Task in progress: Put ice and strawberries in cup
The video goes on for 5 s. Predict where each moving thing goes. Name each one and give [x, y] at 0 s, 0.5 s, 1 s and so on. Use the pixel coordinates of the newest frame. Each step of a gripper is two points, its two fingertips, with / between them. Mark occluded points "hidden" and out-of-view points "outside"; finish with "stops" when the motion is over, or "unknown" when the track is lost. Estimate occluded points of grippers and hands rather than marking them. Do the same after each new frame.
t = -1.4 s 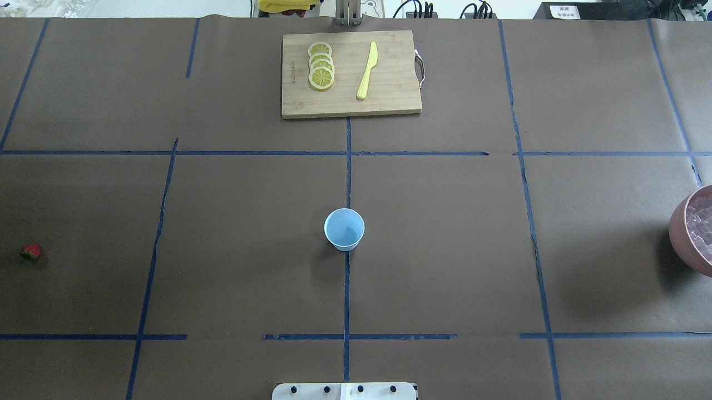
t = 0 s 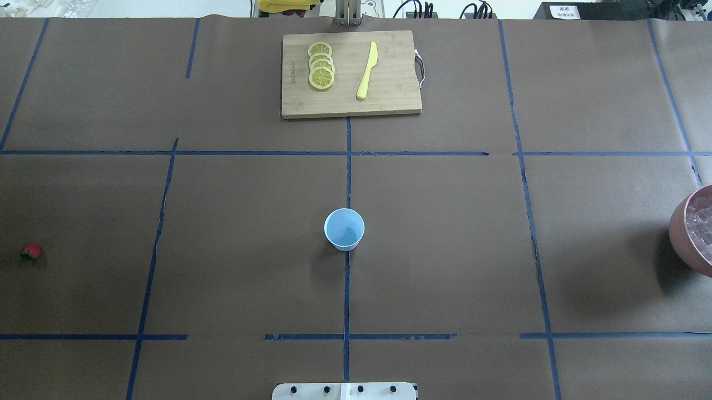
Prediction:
robot's right gripper: outside outside outside outside outside [690, 155]/[700, 151] [605, 134]/[613, 130] [518, 138]/[528, 135] [436, 170]/[447, 167] [367, 202]/[378, 200] [340, 221]/[351, 220]

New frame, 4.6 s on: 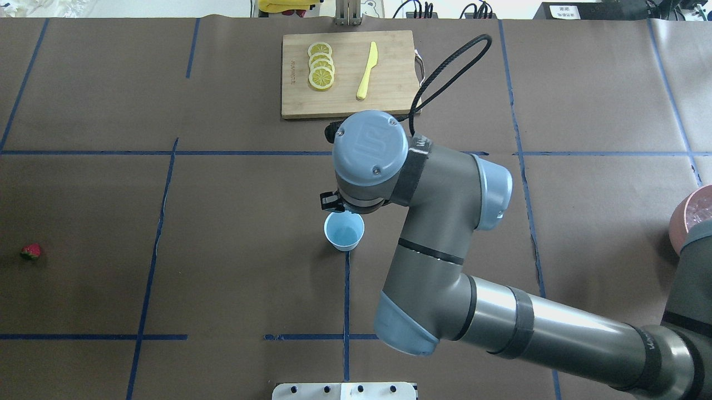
robot's right gripper: [357, 207]/[368, 205] [340, 223]/[351, 221] [329, 226]/[364, 220] [322, 222]/[368, 214] [395, 185]/[440, 174] [546, 165]/[581, 141] [664, 184]/[687, 151] outside outside outside outside

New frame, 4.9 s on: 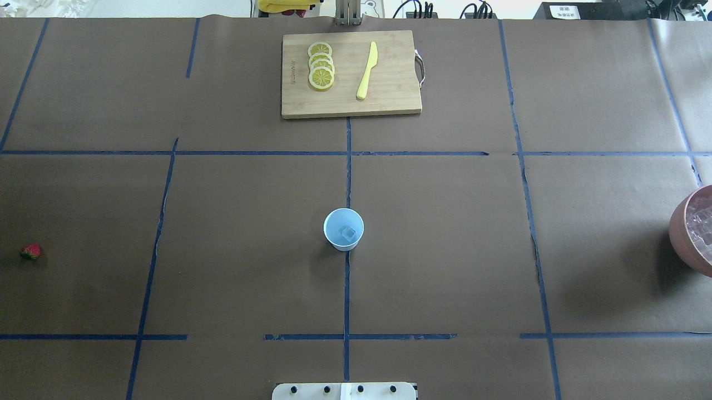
clear ice cube: hidden hidden hidden hidden hidden hidden [667, 176] [579, 158] [455, 174] [385, 194] hidden
robot's right gripper: outside outside outside outside outside outside [686, 184]/[694, 175] [575, 149]/[589, 146] [447, 173]/[462, 172] [351, 196]/[365, 198] [329, 210]/[344, 211]

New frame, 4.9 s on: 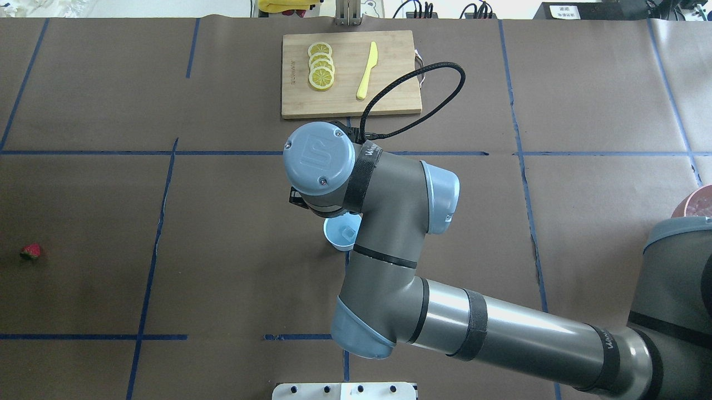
robot's right gripper: [328, 207]/[342, 209] [334, 213]/[348, 214] [336, 221]/[357, 223] [326, 223]/[372, 225] [402, 193]/[451, 184] [518, 176]/[564, 159] [649, 189]/[687, 166] outside outside outside outside

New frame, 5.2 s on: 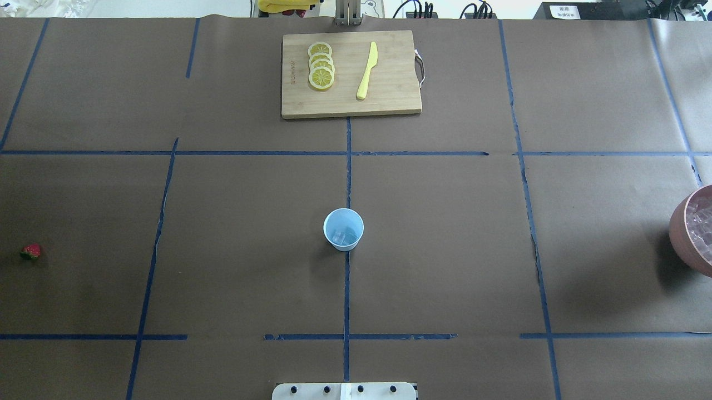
clear ice cube: hidden hidden hidden hidden hidden [603, 151] [501, 165] [406, 186] [355, 199] hidden hidden
robot's right gripper: outside outside outside outside [710, 174]/outside [603, 149]/[614, 147] [492, 158]/[504, 156] [399, 187]/[411, 187] [336, 205]/[348, 205] [332, 219]/[344, 219] [334, 221]/[352, 222]

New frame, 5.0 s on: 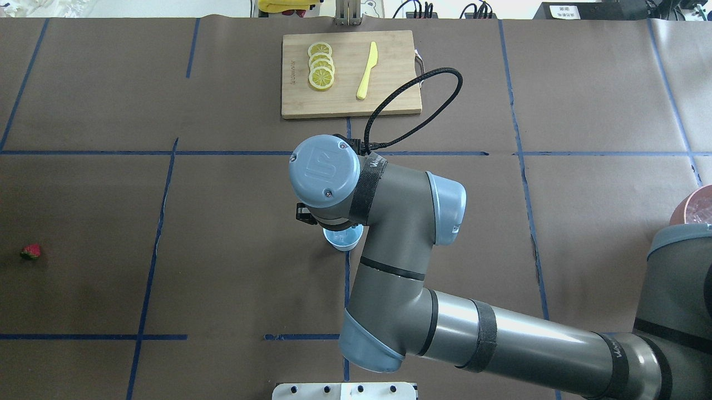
robot's left gripper: outside outside outside outside outside outside outside outside outside/[33, 239] [10, 245]/[47, 253] [17, 249]/[51, 257]
robot's right gripper: [333, 221]/[352, 222] [319, 214]/[365, 214] [373, 150]/[420, 148] [510, 104]/[554, 93] [683, 117]/outside outside outside stops

